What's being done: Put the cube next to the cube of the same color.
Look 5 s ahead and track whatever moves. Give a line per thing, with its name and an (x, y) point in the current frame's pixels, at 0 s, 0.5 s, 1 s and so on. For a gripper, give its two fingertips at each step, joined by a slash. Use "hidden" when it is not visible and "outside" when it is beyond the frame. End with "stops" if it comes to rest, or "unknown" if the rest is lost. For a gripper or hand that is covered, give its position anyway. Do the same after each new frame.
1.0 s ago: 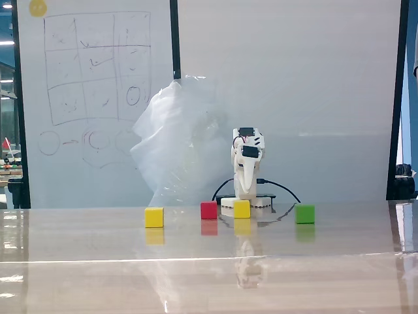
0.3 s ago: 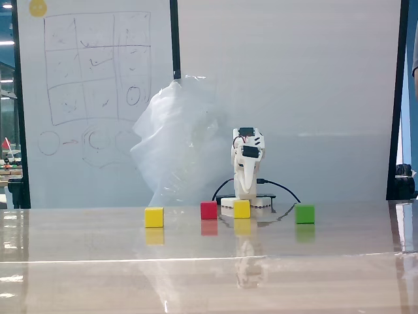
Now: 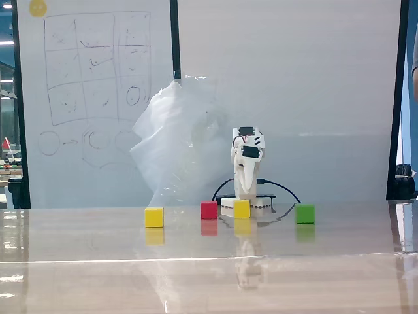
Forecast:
yellow cube: (242, 209) (242, 209) (242, 209) (242, 209) (242, 209) (242, 209) (240, 202) (236, 183) (232, 163) (211, 173) (179, 201)
gripper: (248, 190)/(247, 193) (248, 164)/(247, 166) (249, 176)/(248, 182) (252, 191)/(250, 196) (243, 200)/(243, 203) (240, 204)/(242, 206) (239, 199)/(240, 201) (235, 183)/(237, 184) (231, 166)/(233, 167) (210, 177)/(213, 176) (176, 205)/(180, 203)

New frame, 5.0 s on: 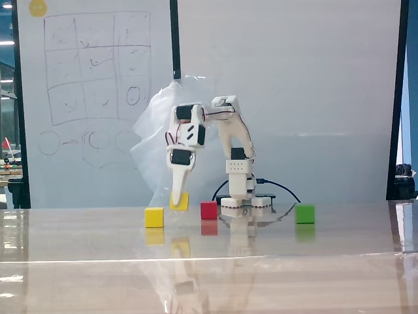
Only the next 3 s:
yellow cube: (179, 201) (177, 215) stops
gripper: (176, 205)/(180, 203) (174, 219)/(178, 217) (168, 218)/(176, 217) (181, 193)/(185, 195) (223, 153)/(224, 154) (256, 169)/(254, 171) (246, 186)/(246, 190)

